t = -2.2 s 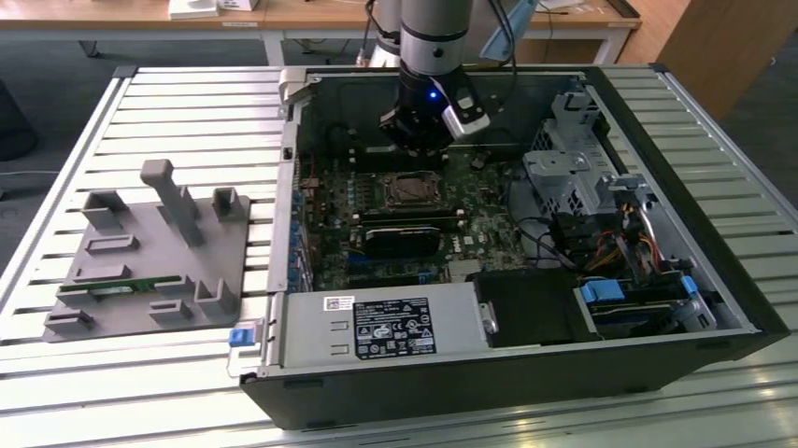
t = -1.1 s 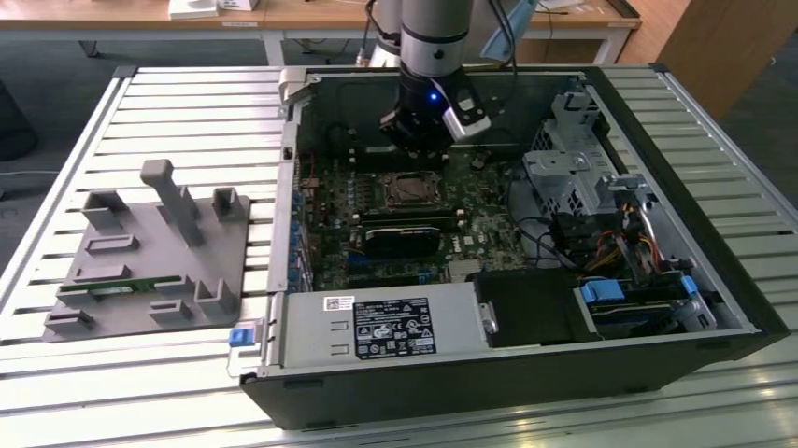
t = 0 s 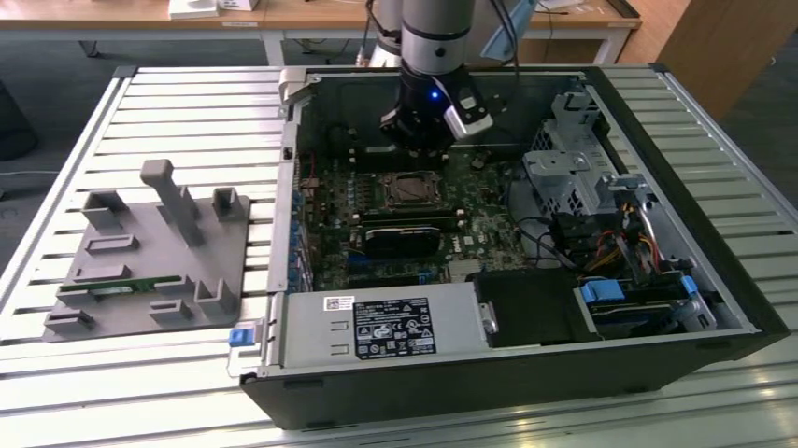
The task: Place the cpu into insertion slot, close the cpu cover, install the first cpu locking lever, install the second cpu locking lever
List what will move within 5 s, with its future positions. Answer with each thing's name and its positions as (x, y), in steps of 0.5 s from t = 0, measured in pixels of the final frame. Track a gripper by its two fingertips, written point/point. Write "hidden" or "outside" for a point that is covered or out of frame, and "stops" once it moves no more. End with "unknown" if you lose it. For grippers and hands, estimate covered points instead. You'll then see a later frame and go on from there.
gripper: (421, 173)/(421, 173) (422, 164)/(422, 164) (423, 160)/(422, 160) (424, 163)/(423, 163) (425, 169)/(425, 169) (424, 165)/(423, 165) (424, 167)/(424, 168) (426, 173)/(425, 173) (427, 179)/(426, 179) (428, 185)/(427, 185) (428, 189)/(427, 189)

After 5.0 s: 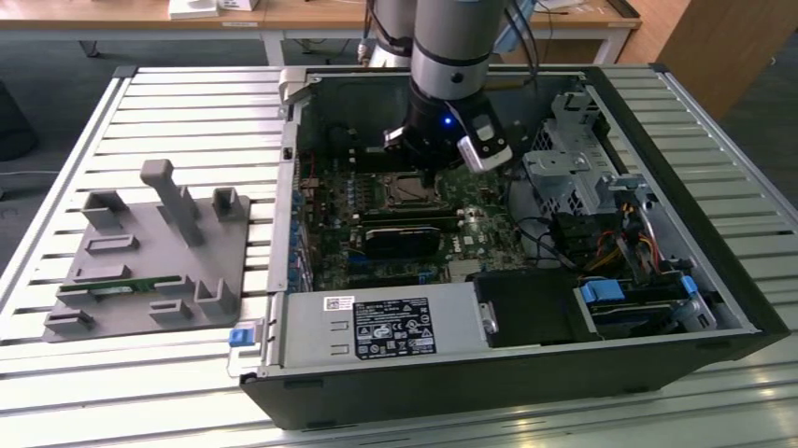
gripper: (428, 189)/(427, 189) (428, 192)/(427, 192) (429, 197)/(428, 197) (427, 199)/(426, 199) (418, 201)/(417, 201) (411, 202)/(411, 202) (408, 205)/(407, 205) (406, 209)/(406, 209) (405, 212)/(404, 212) stops

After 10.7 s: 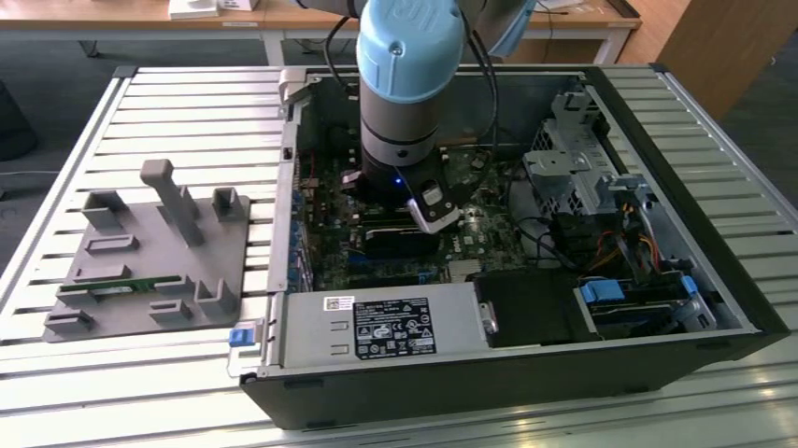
gripper: (390, 217)/(390, 217) (388, 216)/(388, 216) (388, 215)/(387, 215) (387, 215)/(387, 215) (386, 214)/(386, 214) (385, 214)/(384, 214) (384, 214)/(384, 214) (384, 211)/(384, 212) (384, 206)/(384, 206) (385, 199)/(384, 199) (385, 197)/(384, 197)

